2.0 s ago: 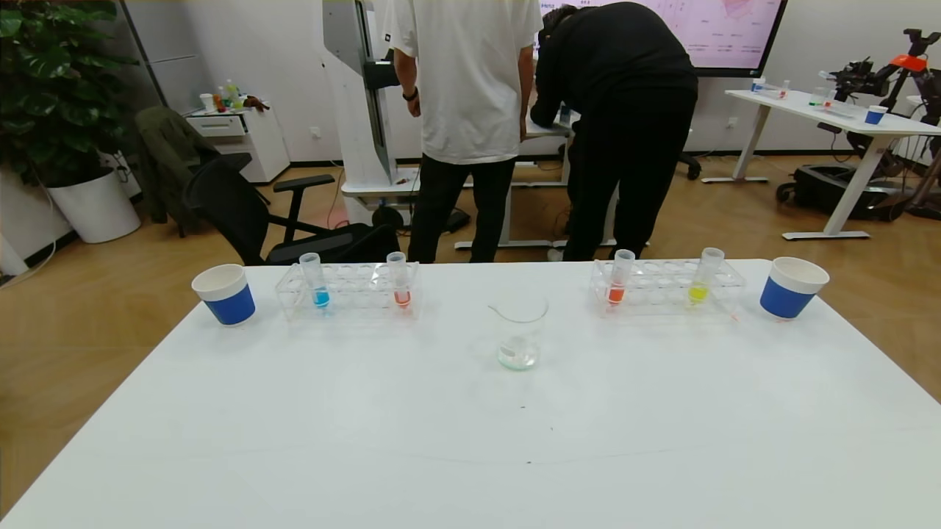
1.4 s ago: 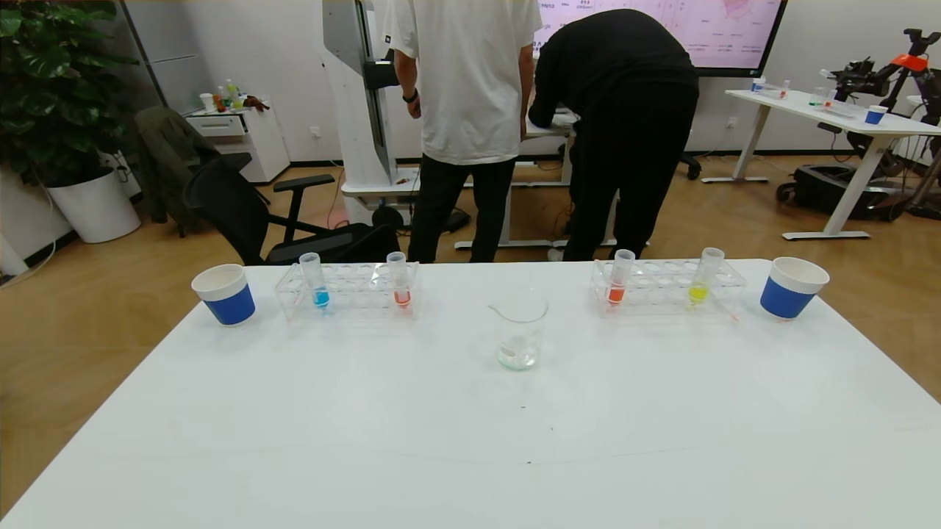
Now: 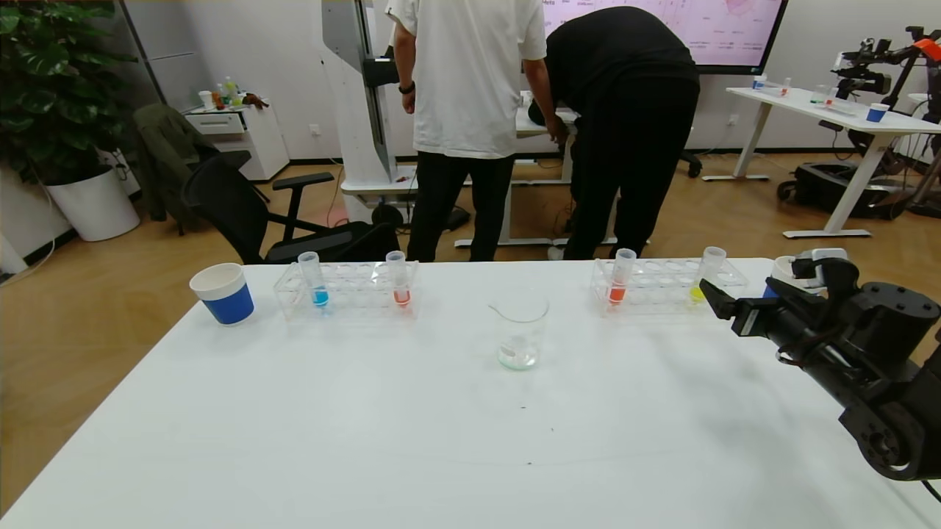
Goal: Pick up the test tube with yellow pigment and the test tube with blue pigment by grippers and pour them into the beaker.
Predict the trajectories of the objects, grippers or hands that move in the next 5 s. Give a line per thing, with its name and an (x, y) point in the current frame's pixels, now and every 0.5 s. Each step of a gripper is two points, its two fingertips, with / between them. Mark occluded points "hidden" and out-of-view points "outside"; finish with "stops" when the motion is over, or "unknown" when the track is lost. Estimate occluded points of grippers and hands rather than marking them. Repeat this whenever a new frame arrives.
test tube with yellow pigment: (704, 278) (704, 278) (705, 277) (705, 271) (703, 244) (701, 217) (648, 204) (552, 203) (531, 218) (536, 233) (538, 241)
right gripper: (701, 281)/(767, 279) (689, 260)/(753, 259) (686, 255)/(737, 254) (699, 250)/(724, 251) (697, 221)/(722, 222) (694, 191)/(720, 193) (640, 184)/(666, 179) (540, 195)/(566, 178) (519, 223)/(537, 200) (522, 243)/(531, 219) (523, 253)/(530, 230)

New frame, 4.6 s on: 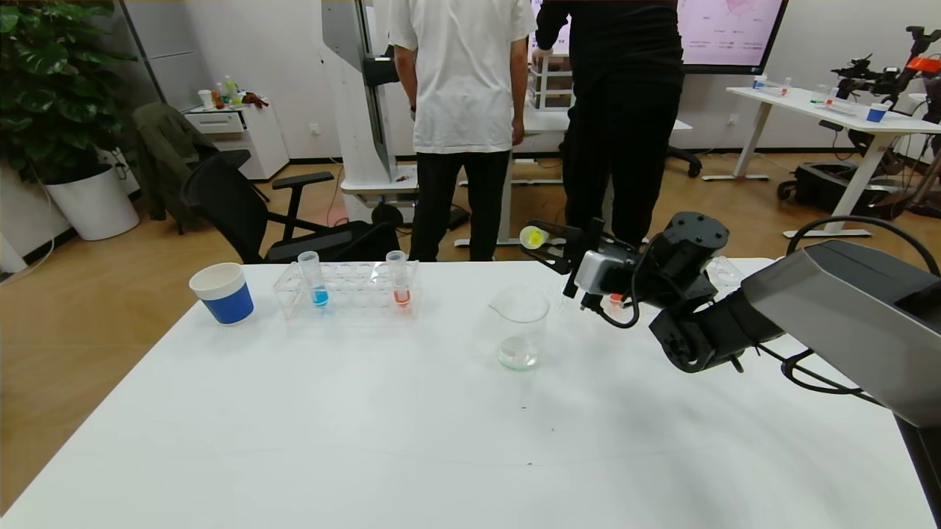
test tube with yellow pigment: (537, 237) (538, 242) (540, 246) (541, 250) (540, 251) (540, 251) (540, 241) (544, 219) (577, 187) (628, 210) (716, 218)
right gripper: (522, 247)/(529, 223) (524, 255)/(530, 232) (525, 263)/(532, 240) (527, 270)/(532, 246) (529, 273)/(531, 249) (531, 276)/(531, 253) (529, 267)/(528, 246) (528, 240)/(533, 215) (561, 183)/(586, 166) (616, 188)/(647, 183) (706, 191)/(737, 191)

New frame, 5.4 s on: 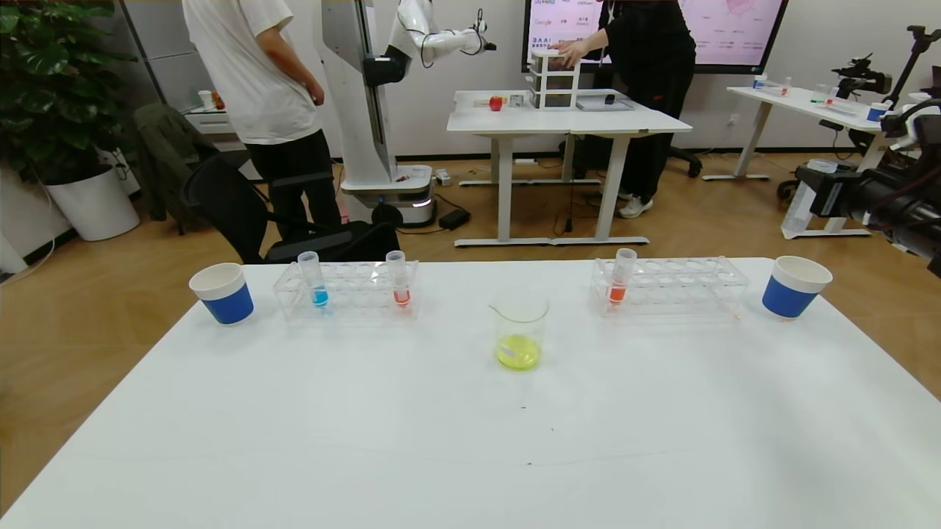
test tube with yellow pigment: (807, 200) (822, 206) (804, 210) (801, 217) (793, 232) (808, 219) (824, 222) (813, 239) (803, 259) (798, 271) (795, 279)
right gripper: (797, 170)/(828, 173) (815, 178)/(841, 181) (795, 185)/(822, 188) (792, 195)/(818, 198) (785, 208)/(811, 211) (802, 197)/(826, 200) (816, 194)/(842, 199) (806, 214)/(831, 217) (794, 236)/(820, 238) (785, 238)/(821, 242) (748, 216)/(810, 219)

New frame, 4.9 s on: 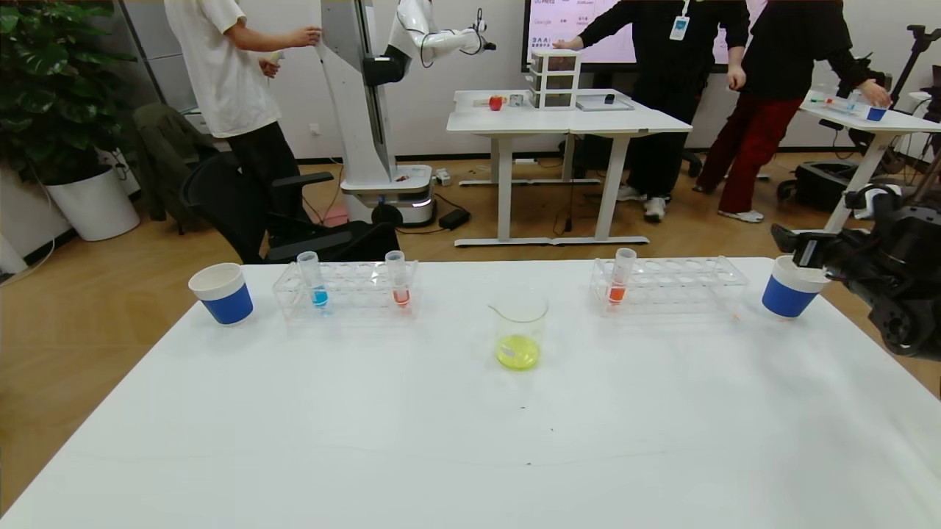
right gripper: (772, 226)/(832, 231) (684, 186)/(750, 185) (710, 137)/(792, 132) outside outside outside outside outside outside outside outside

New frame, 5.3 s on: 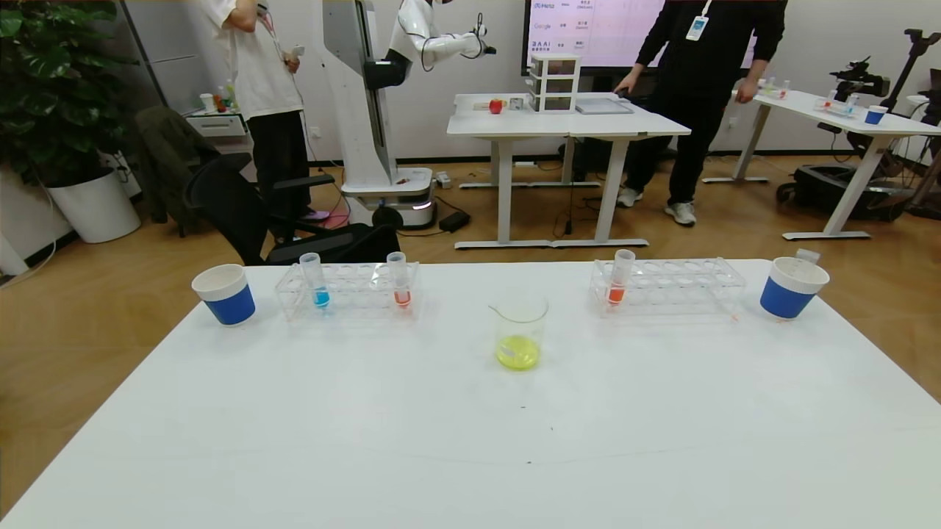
test tube with blue pigment: (315, 282) (315, 282) (315, 282) (315, 282) (315, 282) (315, 282) (313, 273) (311, 263) (309, 253) (326, 232) (398, 205)
left gripper: outside (56, 246)/(139, 243) (194, 245)/(277, 247) (259, 273)/(326, 276) (273, 264)/(335, 264) (284, 263)/(345, 263) (288, 256)/(338, 255) (291, 248)/(329, 247) (294, 240)/(321, 238) (309, 217)/(337, 216) (379, 187)/(409, 190)

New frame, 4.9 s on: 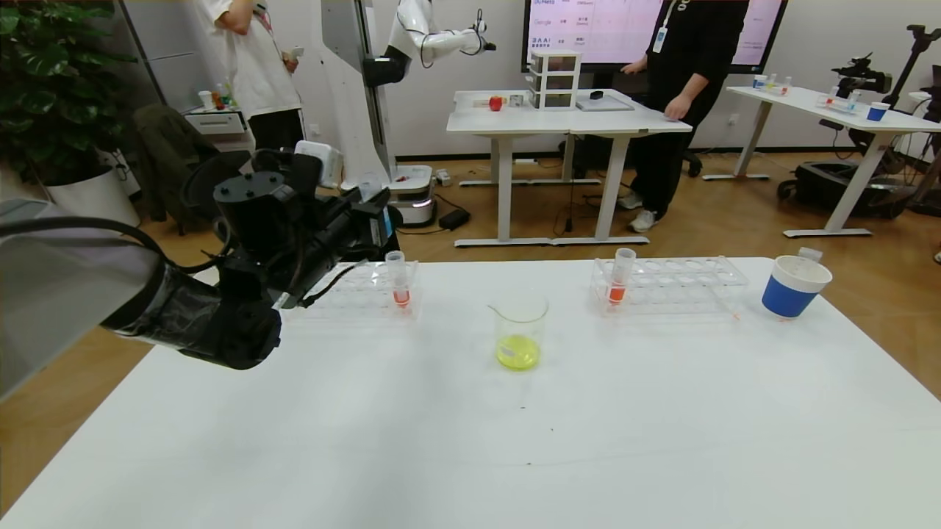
test tube with blue pigment: (378, 209) (454, 194) (490, 219) (503, 227) (507, 245) (503, 249) (506, 252) (507, 254) (506, 258) (497, 240) (463, 179)
left gripper: (357, 191)/(387, 191) (440, 176)/(471, 186) (490, 204)/(510, 221) (512, 211)/(520, 237) (520, 235)/(517, 262) (518, 241)/(514, 267) (522, 248)/(516, 272) (524, 253)/(517, 274) (524, 260)/(516, 279) (510, 237)/(509, 258) (460, 162)/(482, 184)

